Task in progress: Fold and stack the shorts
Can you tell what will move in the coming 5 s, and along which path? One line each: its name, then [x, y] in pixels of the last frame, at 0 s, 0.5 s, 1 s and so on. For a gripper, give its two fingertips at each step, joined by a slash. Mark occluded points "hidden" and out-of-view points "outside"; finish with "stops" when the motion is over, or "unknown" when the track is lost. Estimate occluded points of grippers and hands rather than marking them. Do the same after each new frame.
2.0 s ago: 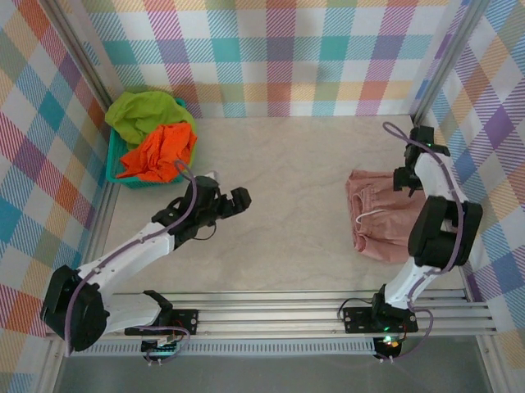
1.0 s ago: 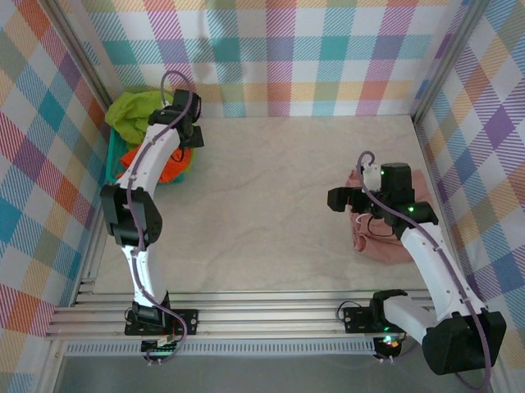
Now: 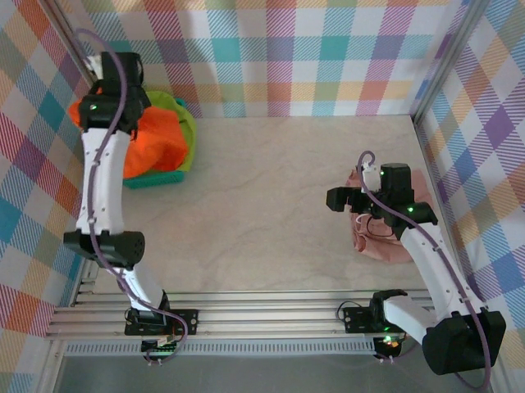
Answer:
orange shorts: [137, 137] [148, 128] [264, 159] [300, 203] [299, 205] [299, 205] [299, 205] [298, 203] [293, 198] [277, 192] [260, 184]
robot's left gripper: [121, 97]/[121, 97] [131, 68]/[131, 68] [254, 103]/[257, 103] [235, 168]/[266, 173] [240, 208]/[265, 205] [246, 206]/[261, 200] [250, 210]/[261, 205] [257, 205]/[258, 204] [241, 175]/[241, 174] [199, 105]/[199, 105] [180, 49]/[180, 49]
robot's right gripper: [329, 196]/[354, 196] [326, 194]/[350, 194] [326, 192]/[350, 193] [317, 201]/[341, 201] [310, 208]/[332, 213] [328, 205]/[341, 220] [325, 208]/[334, 219] [325, 208]/[328, 212] [329, 187]/[329, 187] [286, 174]/[287, 175] [224, 174]/[225, 175]

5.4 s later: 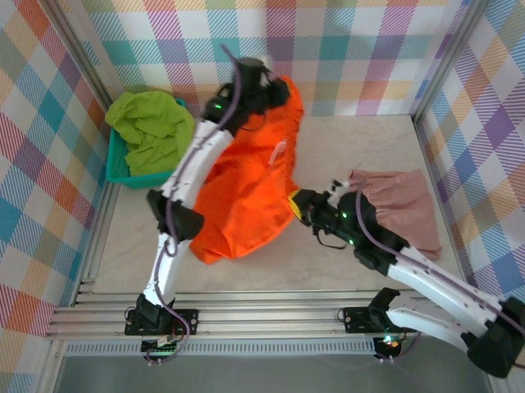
orange shorts: [246, 179] [264, 193] [271, 199] [271, 199] [271, 194] [270, 192] [270, 192] [270, 192] [270, 192] [267, 187] [258, 191]
robot's left gripper: [282, 90]/[285, 89] [269, 127]/[296, 121] [212, 201]/[237, 189] [212, 234]/[234, 219] [205, 233]/[228, 219] [186, 205]/[208, 189] [202, 267]/[215, 256] [207, 265]/[219, 258] [214, 262]/[219, 259] [205, 236]/[205, 236] [149, 235]/[173, 223]
robot's right gripper: [289, 196]/[289, 200] [319, 202]/[339, 221] [254, 164]/[273, 176] [235, 159]/[250, 171] [238, 153]/[253, 167] [242, 145]/[257, 161] [277, 131]/[293, 144] [299, 168]/[317, 179] [302, 182]/[321, 193] [306, 193]/[326, 204] [309, 210]/[330, 224]

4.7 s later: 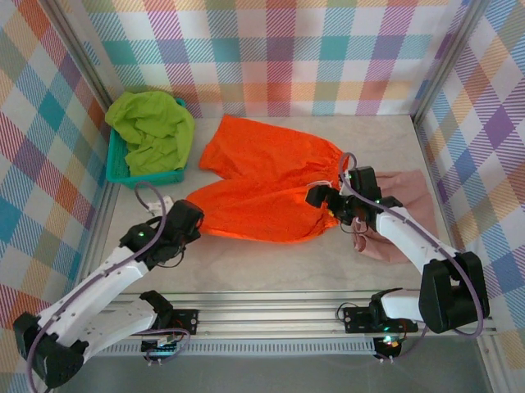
orange shorts: [265, 185] [255, 192] [255, 192] [254, 191] [249, 185] [244, 179] [241, 176] [243, 190] [245, 203] [249, 206] [253, 206]
robot's left gripper: [182, 227]/[182, 227] [148, 248]/[173, 232] [159, 275]/[173, 256] [173, 263]/[180, 247] [173, 255]/[177, 246] [165, 226]/[165, 226] [140, 164]/[140, 164] [139, 165]/[139, 165] [159, 164]/[159, 164] [189, 153]/[189, 153] [182, 140]/[208, 127]
robot's right gripper: [308, 199]/[329, 211] [310, 213]/[330, 227] [310, 227]/[322, 240] [309, 228]/[318, 237] [311, 229]/[314, 232] [313, 218]/[314, 219] [324, 178]/[325, 179] [329, 197]/[330, 198] [329, 204]/[330, 205] [334, 206]/[335, 207] [334, 192]/[348, 210]

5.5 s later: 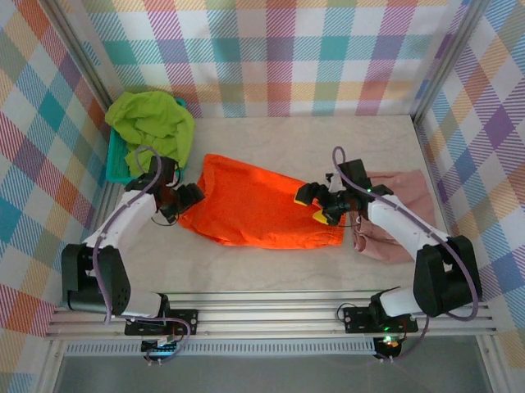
orange shorts: [258, 206] [258, 206] [258, 206] [257, 206] [257, 208] [256, 210] [256, 209] [255, 210] [246, 214] stops
robot's left gripper: [181, 212]/[199, 199] [183, 213]/[191, 197] [191, 216]/[195, 202] [195, 213]/[195, 213] [173, 230]/[175, 226] [166, 208]/[173, 177] [199, 218]/[210, 193] [188, 232]/[202, 210] [168, 221]/[183, 197] [189, 212]/[203, 190] [180, 228]/[196, 207]
robot's right gripper: [297, 200]/[314, 214] [292, 203]/[309, 217] [292, 204]/[309, 218] [293, 206]/[309, 219] [296, 213]/[314, 226] [291, 199]/[310, 212] [293, 175]/[311, 188] [294, 174]/[312, 188] [263, 172]/[281, 181] [285, 205]/[303, 215] [295, 213]/[311, 227]

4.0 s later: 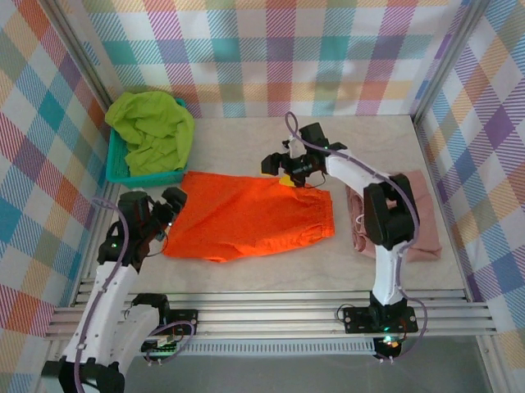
orange shorts: [246, 214] [246, 216] [246, 218] [245, 219] [245, 219] [245, 219] [253, 216] [286, 205] [294, 202] [280, 210] [272, 213]
robot's left gripper: [168, 220]/[183, 196] [189, 212]/[203, 190] [179, 228]/[196, 207] [194, 203]/[214, 186] [203, 242]/[225, 227] [203, 240]/[224, 225] [190, 234]/[212, 218] [192, 238]/[214, 223] [209, 235]/[228, 222] [213, 233]/[232, 219] [205, 227]/[223, 211]
robot's right gripper: [262, 172]/[280, 181] [285, 206]/[304, 215] [295, 213]/[311, 227] [318, 196]/[343, 202] [319, 215]/[337, 219] [313, 218]/[326, 220] [323, 212]/[325, 212] [355, 162]/[357, 161] [331, 162]/[333, 161] [292, 179]/[293, 178] [240, 202]/[258, 197]

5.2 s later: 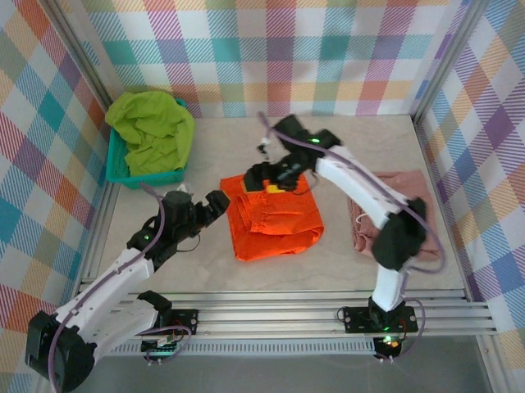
robot's left gripper: [208, 215]/[226, 199] [240, 204]/[259, 192] [243, 203]/[256, 195] [247, 200]/[250, 198] [255, 184]/[256, 183] [259, 162]/[260, 161] [229, 199]/[236, 194] [212, 171]/[229, 154] [241, 222]/[259, 207] [242, 228]/[260, 214] [243, 203]/[263, 191]
robot's right gripper: [247, 190]/[268, 190] [268, 217]/[289, 215] [253, 227]/[273, 222] [254, 222]/[263, 220] [263, 205]/[264, 205] [265, 186]/[266, 186] [231, 230]/[239, 227] [231, 211]/[253, 210] [256, 169]/[275, 179] [261, 171]/[277, 184] [285, 184]/[305, 190]

